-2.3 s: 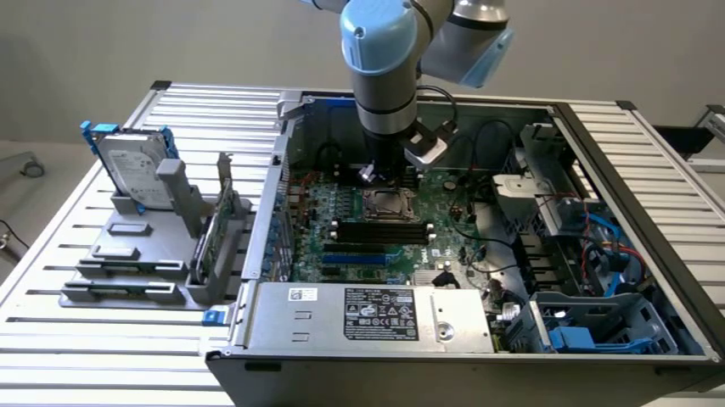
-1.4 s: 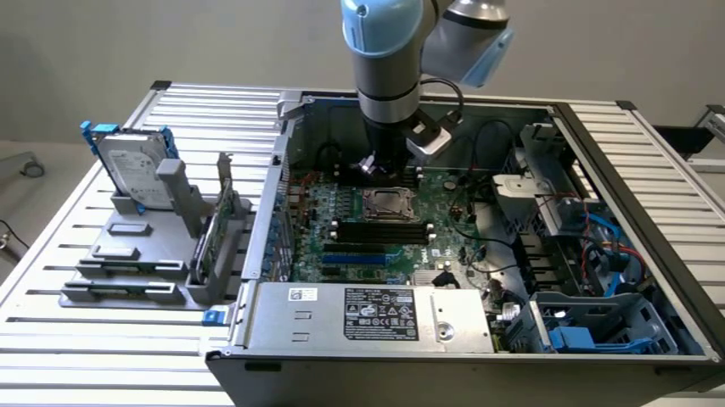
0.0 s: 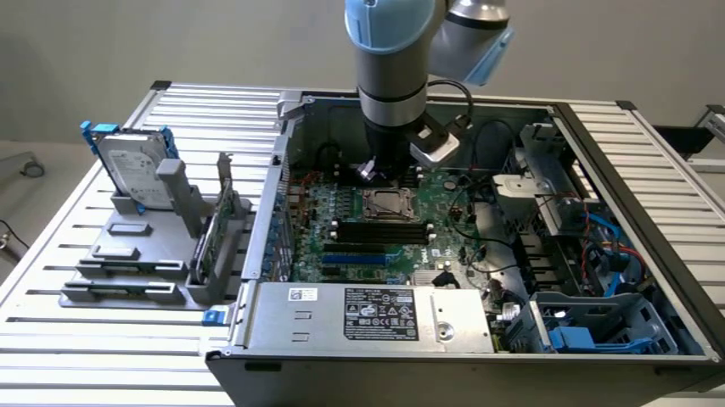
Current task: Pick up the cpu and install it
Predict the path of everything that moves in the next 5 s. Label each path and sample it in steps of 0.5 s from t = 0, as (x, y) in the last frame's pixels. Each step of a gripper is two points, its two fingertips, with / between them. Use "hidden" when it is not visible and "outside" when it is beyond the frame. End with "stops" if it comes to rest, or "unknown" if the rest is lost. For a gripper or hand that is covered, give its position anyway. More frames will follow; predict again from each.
gripper: (398, 184)/(398, 184) (397, 187)/(397, 187) (394, 190)/(395, 190) (388, 194)/(389, 194) (385, 198)/(386, 198) (383, 200)/(383, 199) (379, 201)/(380, 201) (372, 201)/(373, 201) stops

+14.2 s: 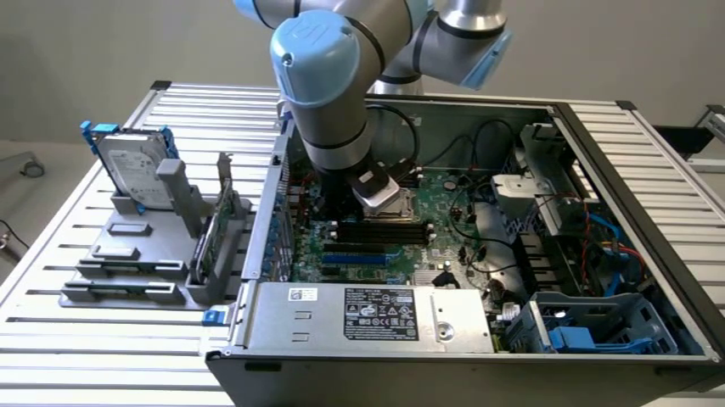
gripper: (358, 217)/(358, 217) (358, 217)/(358, 217) (358, 216)/(358, 216) (358, 214)/(358, 214) (358, 210)/(358, 210) (356, 201)/(357, 200) (355, 195)/(355, 194) (353, 189)/(353, 189) (350, 187)/(350, 186) stops

